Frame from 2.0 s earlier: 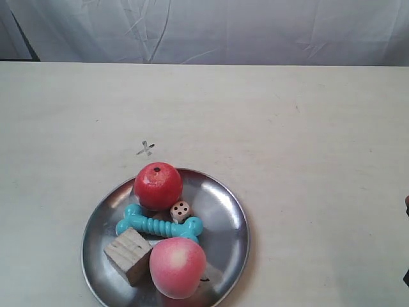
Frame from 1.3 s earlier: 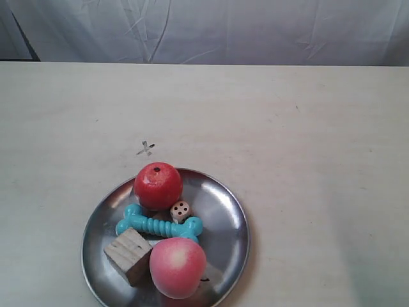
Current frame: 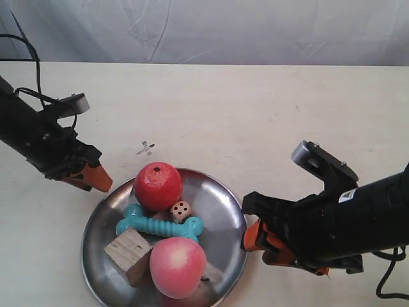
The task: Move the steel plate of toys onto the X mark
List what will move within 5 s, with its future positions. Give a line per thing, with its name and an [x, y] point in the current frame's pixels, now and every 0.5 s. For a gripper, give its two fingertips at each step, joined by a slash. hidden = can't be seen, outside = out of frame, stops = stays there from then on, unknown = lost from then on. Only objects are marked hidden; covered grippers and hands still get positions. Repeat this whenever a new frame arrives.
round steel plate: [166, 240] [166, 240] [166, 241] [167, 242] [169, 243] [167, 242] [161, 239] [159, 239] [157, 241] [152, 245] [148, 249]
red toy apple: [158, 186] [158, 186] [159, 186] [161, 187] [164, 188] [163, 187] [159, 184] [157, 183] [154, 185] [148, 190] [146, 193]
pink toy peach: [178, 267] [178, 267] [178, 268] [179, 270] [179, 272] [176, 271] [169, 266] [167, 265] [166, 268] [164, 274] [161, 278]
wooden cube: [128, 256] [128, 256] [129, 256] [130, 257] [132, 257] [129, 255] [123, 250] [121, 249] [119, 253] [115, 262] [111, 265]
turquoise toy bone: [159, 227] [159, 227] [160, 227] [162, 228] [164, 229] [162, 228] [157, 224] [155, 223] [153, 226] [148, 232] [145, 235]
small wooden die: [181, 212] [181, 212] [182, 212] [184, 213] [185, 215] [184, 214] [179, 211] [177, 210] [175, 212] [170, 217] [168, 220]
robot's left gripper: [94, 187]/[111, 188] [105, 198]/[121, 201] [106, 196]/[122, 201] [106, 195]/[122, 200] [118, 199]/[133, 205] [124, 201]/[140, 206] [120, 197]/[131, 200] [120, 196]/[123, 198] [119, 196]/[122, 198] [106, 205]/[109, 207] [101, 209]/[104, 210]
robot's right gripper: [243, 241]/[270, 256] [239, 251]/[265, 268] [238, 283]/[266, 302] [232, 275]/[259, 293] [232, 272]/[259, 290] [229, 263]/[254, 282] [219, 264]/[233, 274] [224, 265]/[229, 269] [224, 266]/[229, 270] [221, 273]/[227, 277] [219, 277]/[225, 281]

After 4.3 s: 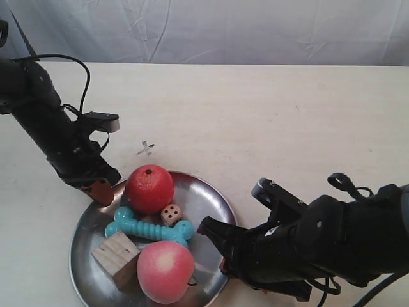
round steel plate: [154, 244] [150, 248] [146, 250] [144, 219] [144, 184] [148, 156] [150, 154] [148, 158] stops
red toy apple: [150, 189] [146, 193] [146, 193] [141, 163] [139, 133] [139, 114] [139, 111] [138, 114] [135, 119] stops
pink toy peach: [166, 272] [162, 278] [160, 279] [148, 251] [141, 216] [150, 183] [159, 176] [158, 176] [164, 170] stops
wooden cube: [116, 259] [112, 265] [109, 265] [108, 230] [113, 193] [123, 166] stops
turquoise toy bone: [150, 230] [146, 235] [143, 235] [140, 204] [140, 170] [144, 146] [146, 146] [147, 151] stops
small wooden die: [171, 215] [168, 219] [167, 221] [163, 189] [160, 156] [160, 133] [159, 133] [158, 138] stops
robot's left gripper: [109, 203]/[113, 204] [104, 207]/[107, 208] [102, 204]/[104, 205] [98, 182]/[101, 183] [101, 145]/[104, 147] [98, 129]/[103, 132] [97, 129]/[118, 137] [83, 132]/[105, 139] [64, 92]/[65, 92] [39, 26]/[39, 27] [15, 55]/[15, 55]
robot's right gripper: [223, 270]/[228, 274] [220, 275]/[226, 279] [219, 278]/[224, 282] [211, 245]/[215, 247] [211, 192]/[215, 194] [198, 164]/[202, 166] [192, 147]/[214, 156] [207, 150]/[229, 157] [257, 94]/[258, 94] [286, 71]/[287, 71] [307, 99]/[307, 99]

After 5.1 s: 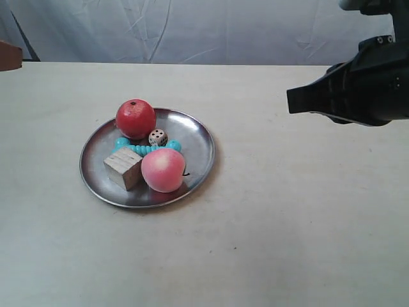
robot's left gripper: [14, 53]/[14, 53] outside outside outside stops
robot's right gripper: [307, 99]/[307, 99] [307, 99]/[307, 99] [307, 99]/[307, 99] [307, 98]/[307, 98] [361, 71]/[362, 71] outside outside outside outside stops

